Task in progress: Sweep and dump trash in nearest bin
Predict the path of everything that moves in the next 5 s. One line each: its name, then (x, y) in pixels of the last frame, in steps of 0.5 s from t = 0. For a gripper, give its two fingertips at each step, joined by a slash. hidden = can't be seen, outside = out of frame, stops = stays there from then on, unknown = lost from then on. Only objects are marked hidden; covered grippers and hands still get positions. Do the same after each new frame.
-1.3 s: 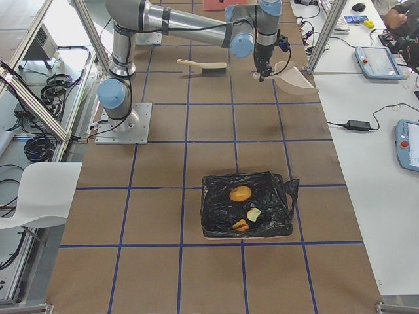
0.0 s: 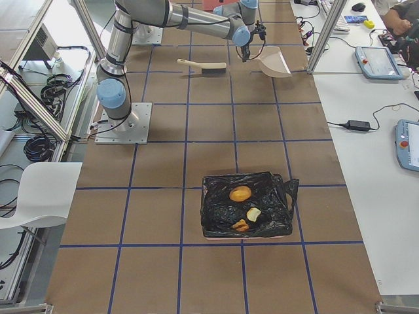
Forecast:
robot's right gripper: (243, 58)/(244, 62) (240, 59)/(241, 63) (238, 59)/(239, 63) (236, 59)/(237, 63) (236, 58)/(237, 63) (242, 55)/(244, 66) (245, 56)/(247, 68) (233, 42)/(234, 54) (228, 39)/(229, 52) stops

